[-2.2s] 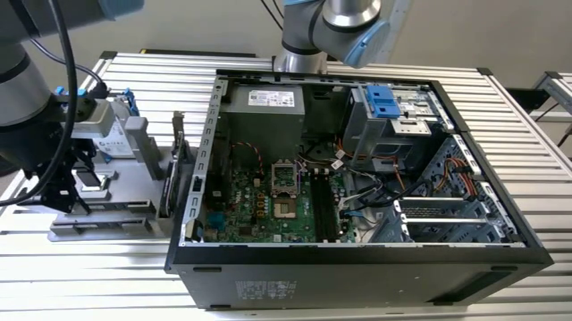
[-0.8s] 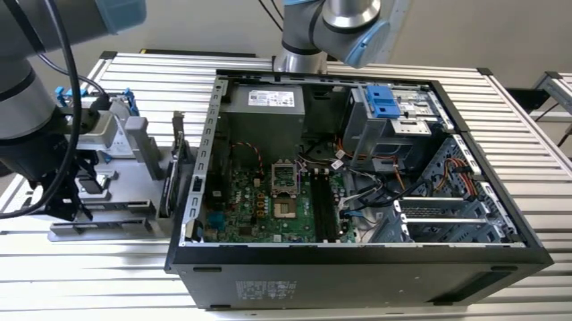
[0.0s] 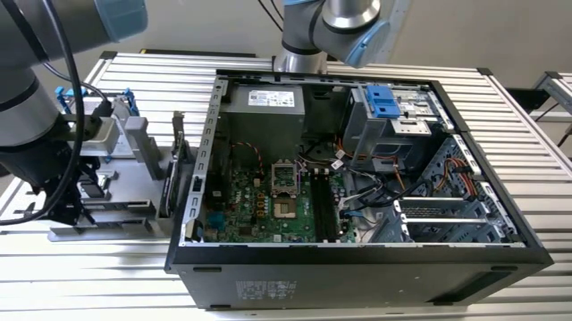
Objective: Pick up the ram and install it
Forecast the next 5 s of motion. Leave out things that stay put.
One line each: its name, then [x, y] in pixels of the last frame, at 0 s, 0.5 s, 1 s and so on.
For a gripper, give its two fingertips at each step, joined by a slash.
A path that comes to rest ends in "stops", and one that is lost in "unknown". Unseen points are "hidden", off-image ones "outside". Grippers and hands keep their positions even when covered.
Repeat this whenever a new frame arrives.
gripper: [78, 232]/[97, 183] [79, 234]/[98, 185] [81, 237]/[100, 188] [82, 239]/[101, 190] [83, 242]/[101, 192] [85, 243]/[103, 194] [86, 245]/[104, 196] [88, 246]/[105, 197] stops

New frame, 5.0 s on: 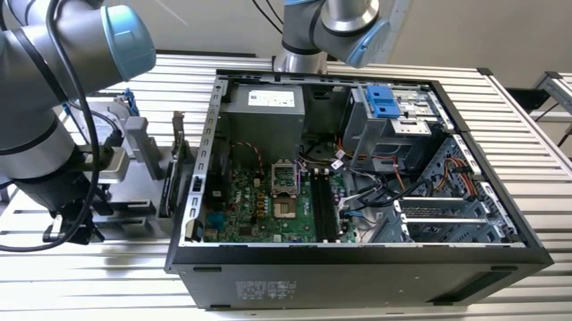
gripper: [90, 250]/[107, 201] [93, 243]/[105, 209] [102, 228]/[102, 228] stops

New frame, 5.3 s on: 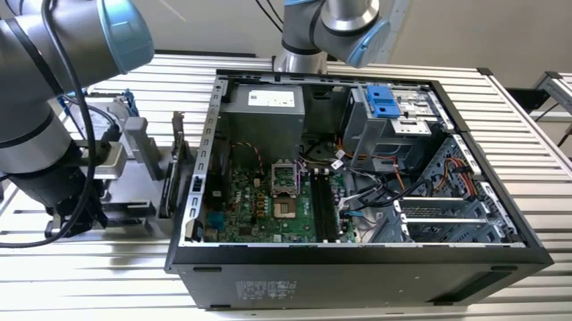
RAM stick: [96, 223] [95, 222] [94, 221] [93, 219] [92, 218] [90, 216] [89, 214] [88, 213] stops
gripper: [99, 225]/[99, 225] [99, 224]/[99, 224] [98, 224]/[98, 224] [97, 223]/[97, 223] [96, 221]/[96, 221] [95, 220]/[95, 220] [93, 218]/[93, 218] [92, 217]/[92, 217] stops

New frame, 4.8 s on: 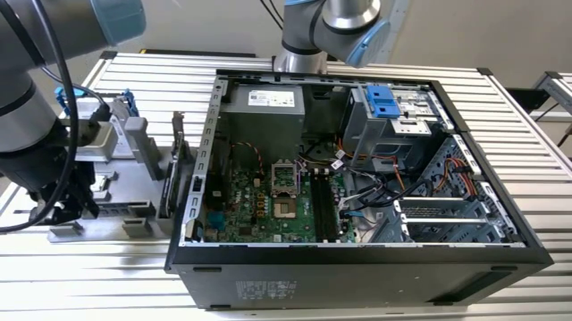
RAM stick: [86, 211] [85, 210] [83, 208] [81, 207] [79, 205] [78, 203] [76, 201] [74, 199] [73, 198] [71, 196] [69, 194]
gripper: [91, 215]/[91, 215] [89, 213]/[89, 213] [88, 211]/[88, 211] [86, 209]/[86, 209] [84, 207]/[84, 207] [83, 205]/[83, 205] [81, 204]/[81, 204] [79, 201]/[79, 201] [78, 200]/[78, 200] [77, 198]/[77, 198] [74, 196]/[74, 196]

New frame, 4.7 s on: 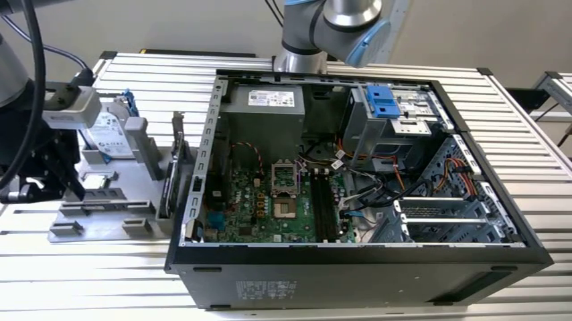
RAM stick: [71, 195] [68, 193] [66, 190] [64, 187] [62, 184] [60, 181] [57, 179] [55, 176] [52, 173] [49, 169] [46, 166]
gripper: [76, 197]/[76, 197] [74, 195]/[74, 195] [72, 192]/[72, 192] [69, 190]/[69, 190] [67, 187]/[67, 187] [64, 184]/[64, 184] [62, 181]/[62, 181] [59, 178]/[59, 178] [57, 175]/[57, 175] [54, 172]/[54, 172] [52, 168]/[52, 168]

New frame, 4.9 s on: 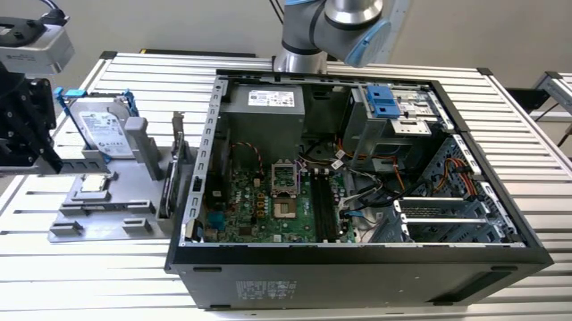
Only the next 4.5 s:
RAM stick: [47, 167] [44, 164] [42, 160] [39, 157] [36, 153] [32, 149] [30, 147] [29, 145] stops
gripper: [52, 169]/[52, 169] [49, 166]/[49, 166] [46, 162]/[46, 162] [43, 159]/[43, 159] [40, 155]/[40, 155] [37, 152]/[37, 152] [35, 149]/[35, 149] stops

